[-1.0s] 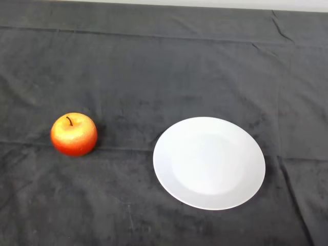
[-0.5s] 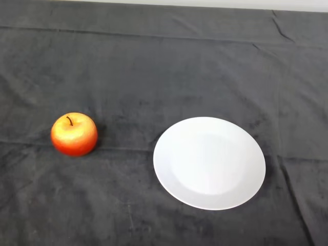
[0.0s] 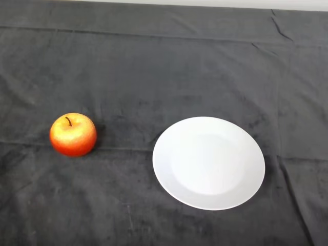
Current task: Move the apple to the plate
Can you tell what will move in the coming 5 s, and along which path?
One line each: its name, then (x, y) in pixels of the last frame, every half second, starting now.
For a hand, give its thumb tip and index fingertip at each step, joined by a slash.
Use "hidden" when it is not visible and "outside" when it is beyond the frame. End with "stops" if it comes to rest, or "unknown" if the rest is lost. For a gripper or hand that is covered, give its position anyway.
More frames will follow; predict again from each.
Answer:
red and yellow apple: (74, 134) (74, 134) (74, 134) (74, 134) (75, 134) (81, 135) (86, 127) (123, 92) (167, 106) (188, 126) (194, 136)
black robot hand: outside (10, 151)/(0, 95) (62, 156)/(0, 85) (87, 162)/(28, 83) (102, 161)/(73, 85) (106, 156)/(101, 109) (110, 150)/(106, 101) (140, 119)/(146, 67) (179, 134)/(193, 85) (196, 155)/(219, 109) (199, 166)/(226, 124)

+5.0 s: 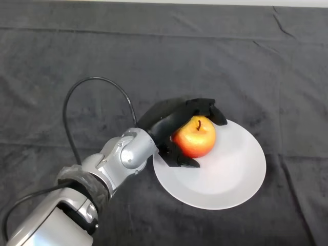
black robot hand: (199, 166)/(226, 124) (200, 168)/(228, 84) (186, 168)/(212, 75) (159, 145)/(170, 43) (119, 125)/(99, 13) (85, 132)/(33, 30) (24, 120)/(0, 41) outside outside outside outside

